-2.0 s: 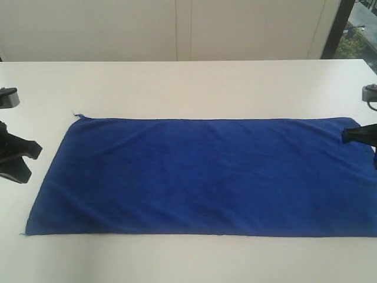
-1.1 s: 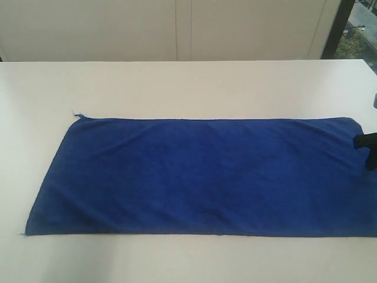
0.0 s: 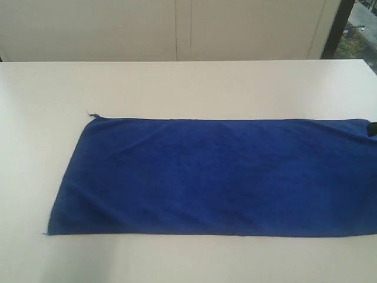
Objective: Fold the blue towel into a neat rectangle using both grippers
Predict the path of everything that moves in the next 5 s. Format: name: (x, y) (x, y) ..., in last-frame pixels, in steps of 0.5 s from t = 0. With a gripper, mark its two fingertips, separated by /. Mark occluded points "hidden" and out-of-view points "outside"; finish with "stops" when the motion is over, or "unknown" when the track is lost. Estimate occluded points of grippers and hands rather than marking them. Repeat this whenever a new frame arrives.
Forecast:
blue towel: (224, 177) (236, 176) (213, 175) (197, 177) (180, 178) (173, 179) (173, 179) (182, 177) (207, 172) (229, 189) (233, 194)
robot's right gripper: outside outside (304, 91)/(305, 91) (241, 68)/(242, 68) (155, 82)/(156, 81) (91, 163)/(94, 161) (128, 105)/(138, 103) (205, 126)/(205, 125) (242, 137)/(243, 137) (288, 174)/(288, 174) (274, 137)/(274, 137)

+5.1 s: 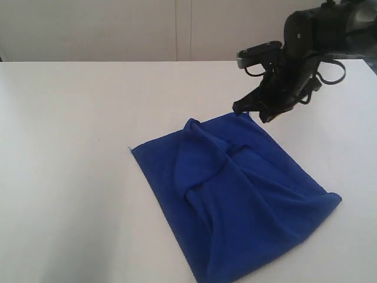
blue towel: (233, 195) (238, 188) (243, 182) (247, 176) (247, 176) (247, 176) (247, 176) (239, 177) (218, 176) stops
robot's right gripper: (264, 120)/(264, 120) (244, 119)/(244, 119) (269, 114)/(269, 114) (277, 86)/(277, 86) (185, 143)/(185, 143) (185, 156)/(185, 156) (186, 165)/(186, 165) (174, 173)/(174, 173) (150, 167)/(150, 167) (150, 118)/(150, 118) (222, 123)/(223, 123)

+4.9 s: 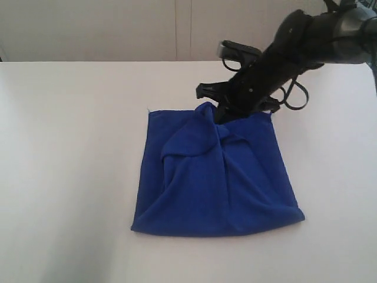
robot's left gripper: outside outside outside outside outside outside outside outside (63, 129)/(65, 129) (4, 129)/(6, 130) (130, 122)/(131, 124)
robot's right gripper: (213, 120)/(213, 120) (222, 121)/(234, 126) (224, 123)/(238, 131) (221, 131)/(234, 139) (227, 128)/(227, 128) (227, 119)/(228, 119) (226, 124)/(226, 124) (232, 116)/(233, 116) (227, 121)/(227, 121) (226, 123)/(226, 123) (236, 119)/(236, 120)

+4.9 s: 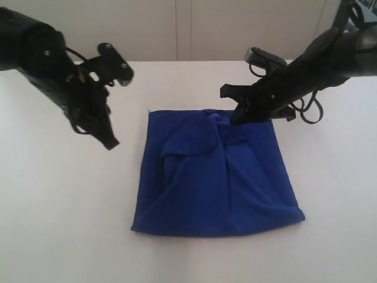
blue towel: (215, 176) (215, 176) (215, 176) (215, 176) (215, 176) (215, 174) (216, 169) (220, 165) (229, 174) (234, 178) (237, 188)
robot's left gripper: (104, 124)/(105, 125) (186, 126)/(190, 133) (200, 122)/(214, 148) (205, 133)/(219, 158) (217, 128)/(222, 140) (203, 123)/(204, 125) (160, 116)/(162, 118) (162, 125)/(165, 126) (136, 158)/(138, 160) (147, 171)/(149, 173) (147, 179)/(149, 181)
robot's right gripper: (231, 121)/(231, 122) (239, 117)/(240, 117) (240, 115)/(241, 115) (241, 115)/(241, 115) (240, 115)/(241, 115) (241, 115)/(241, 115) (265, 98)/(266, 98) (298, 94)/(299, 94) (345, 114)/(345, 114) (372, 111)/(373, 110) (371, 110)/(372, 109)

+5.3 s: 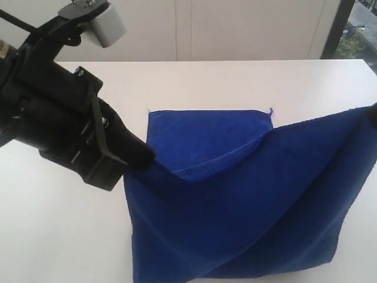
blue towel: (239, 195) (234, 196) (230, 197) (225, 199) (224, 183) (223, 168) (218, 158) (216, 154) (215, 156) (214, 161) (213, 162)
robot's left gripper: (147, 157)/(150, 159) (140, 144)/(142, 146) (139, 145)/(141, 147) (146, 127)/(149, 129) (146, 98)/(148, 99) (145, 88)/(148, 88) (140, 66)/(143, 66) (152, 66)/(154, 66) (151, 77)/(153, 77) (156, 87)/(158, 87) (156, 88)/(158, 88)
robot's right gripper: (375, 116)/(376, 115) (307, 108)/(307, 108) (303, 125)/(304, 125) (313, 115)/(313, 115) (298, 100)/(299, 100) (299, 75)/(300, 75) (292, 69)/(292, 69) (283, 66)/(284, 66) (274, 81)/(274, 81) (270, 91)/(270, 91) (269, 96)/(269, 96)

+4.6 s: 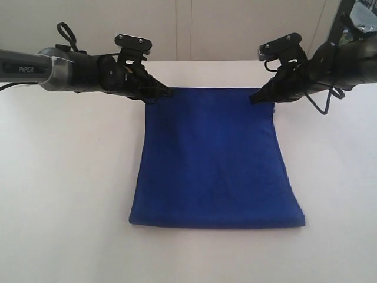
robot's left gripper: (156, 88)/(158, 88) (156, 87)/(159, 88) (147, 87)/(166, 90) (151, 96)/(163, 96) (156, 102)/(157, 102) (175, 113)/(177, 113) (173, 114)/(175, 114) (173, 118)/(175, 118) (173, 119)/(175, 119) (172, 119)/(174, 119) (168, 117)/(170, 118)
robot's right gripper: (269, 94)/(270, 94) (269, 96)/(269, 96) (270, 95)/(270, 95) (270, 94)/(270, 94) (270, 94)/(270, 94) (270, 94)/(270, 94) (270, 94)/(270, 94) (267, 95)/(273, 93) (265, 98)/(265, 98) (259, 123)/(259, 123) (261, 123)/(261, 123)

